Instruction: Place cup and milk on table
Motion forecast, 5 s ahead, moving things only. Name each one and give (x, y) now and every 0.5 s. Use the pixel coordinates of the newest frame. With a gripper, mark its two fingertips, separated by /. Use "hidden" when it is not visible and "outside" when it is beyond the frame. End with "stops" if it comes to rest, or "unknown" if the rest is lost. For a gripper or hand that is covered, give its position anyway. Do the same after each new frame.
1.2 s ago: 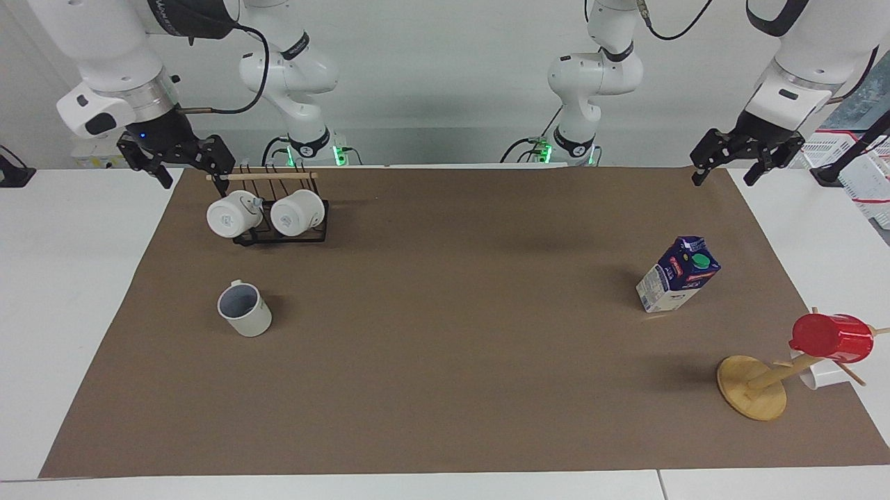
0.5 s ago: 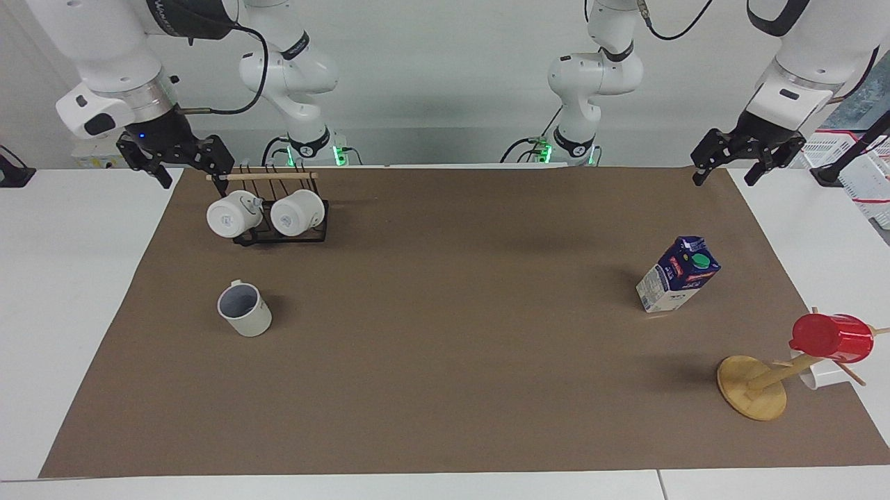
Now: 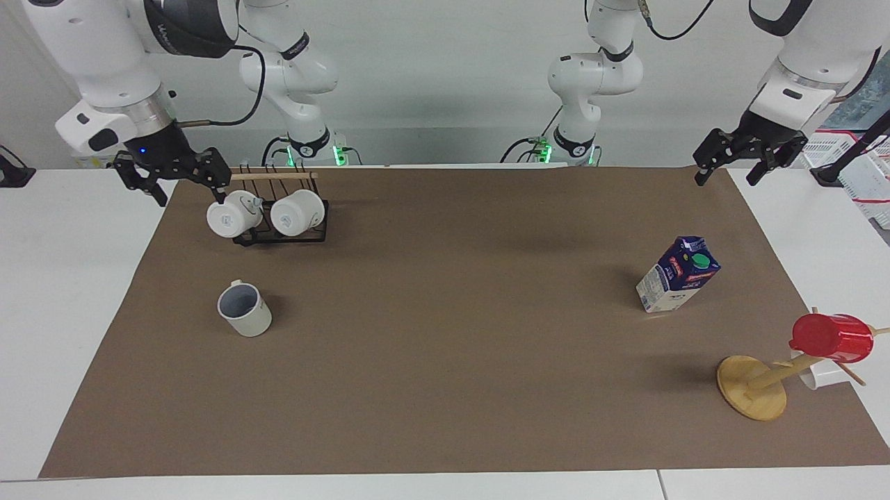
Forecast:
white cup: (245, 308) (245, 308) (245, 308) (246, 308) (250, 308) (301, 293) (387, 283) (413, 281) (427, 281) stops
blue and white milk carton: (677, 274) (677, 274) (677, 274) (677, 274) (677, 274) (677, 274) (677, 274) (674, 272) (669, 271) (570, 267) (514, 274)
robot's left gripper: (703, 182)/(751, 181) (703, 182)/(751, 182) (703, 181)/(751, 181) (704, 181)/(752, 180) (706, 186)/(754, 185) (694, 232)/(738, 230) (683, 257)/(724, 254) (685, 265)/(709, 262) (680, 257)/(699, 255) (570, 250)/(588, 245) (502, 258)/(520, 253)
robot's right gripper: (165, 204)/(219, 202) (153, 280)/(205, 268) (195, 308)/(239, 295) (212, 320)/(247, 308) (231, 317)/(233, 317) (269, 298)/(271, 298) (375, 291)/(376, 290) (407, 283)/(409, 282) (411, 287)/(412, 286) (407, 290)/(418, 286) (336, 276)/(381, 267)

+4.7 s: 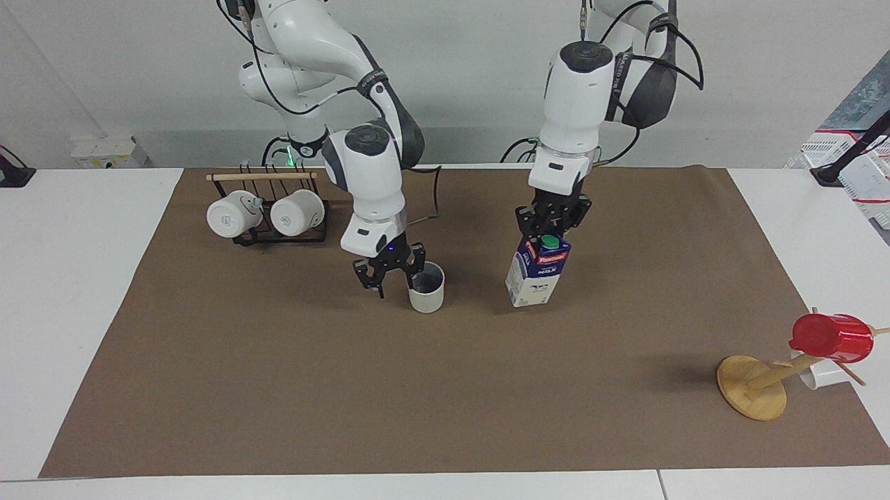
blue and white milk carton: (537, 268) (500, 278) (479, 280) stops
robot's left gripper: (540, 249)/(558, 245) (486, 264)/(504, 259) (467, 264)/(485, 260) (466, 265)/(484, 260) (456, 258)/(498, 249) (555, 239)/(599, 228) (662, 217)/(707, 213) (706, 179)/(753, 178) stops
robot's right gripper: (384, 295)/(409, 287) (312, 264)/(359, 257) (222, 216)/(270, 220) (172, 174)/(221, 183) (169, 176)/(219, 184) stops

